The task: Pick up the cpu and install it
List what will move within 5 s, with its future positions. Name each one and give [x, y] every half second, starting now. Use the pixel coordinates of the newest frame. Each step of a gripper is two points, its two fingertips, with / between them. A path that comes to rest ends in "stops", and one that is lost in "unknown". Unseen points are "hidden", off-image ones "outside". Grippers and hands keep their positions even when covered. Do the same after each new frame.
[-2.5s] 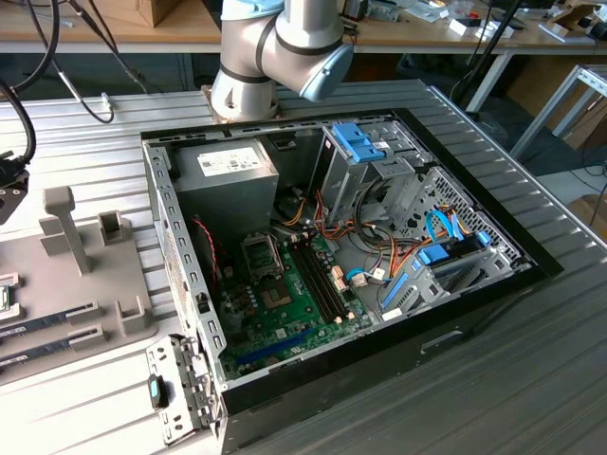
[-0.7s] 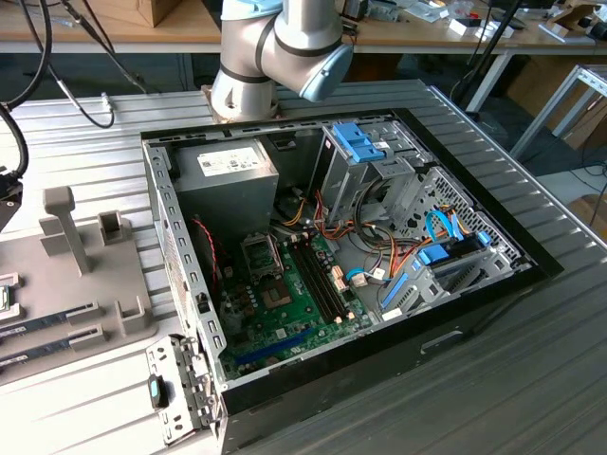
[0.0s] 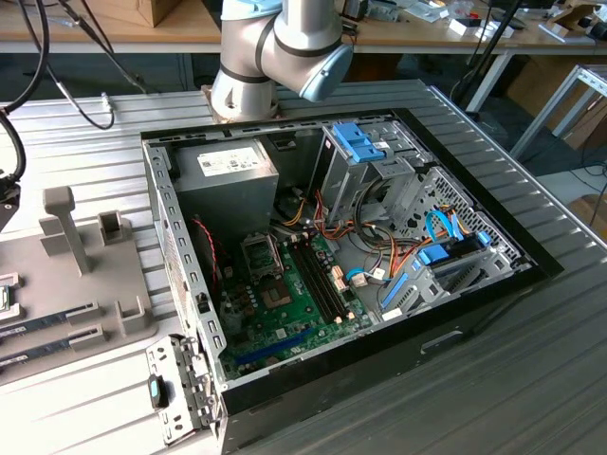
gripper: outside outside outside outside outside outside outside outside [1, 261]/outside stops

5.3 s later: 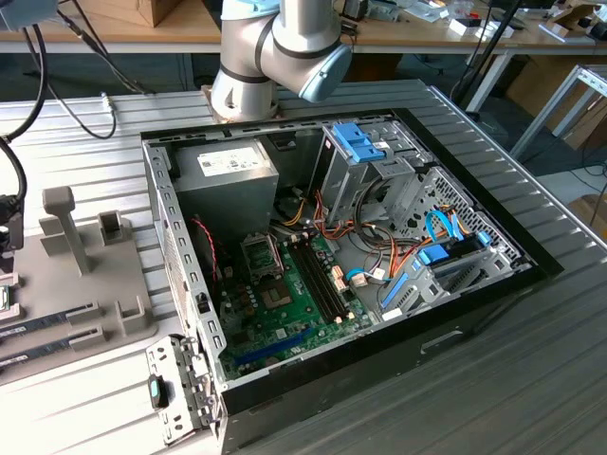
gripper: [4, 266]/outside [5, 267]/outside [6, 268]/outside [7, 270]/outside [8, 271]/outside [10, 274]/outside [12, 280]/outside [10, 282]/outside [11, 287]/outside [11, 290]/outside [12, 292]/outside

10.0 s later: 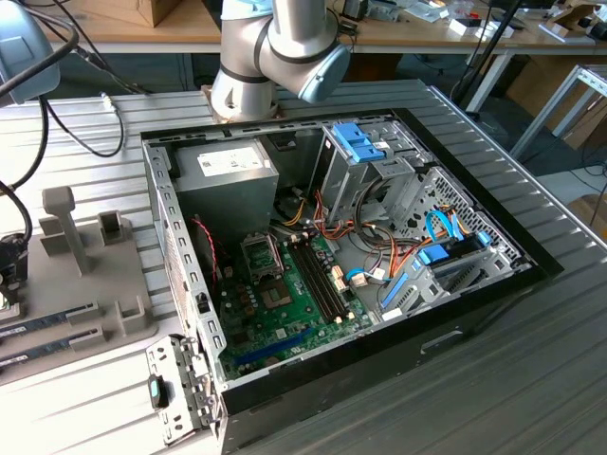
gripper: [9, 297]/outside [9, 296]/outside [6, 297]/outside [6, 297]/outside [6, 297]/outside [4, 295]/outside [1, 292]/outside outside stops

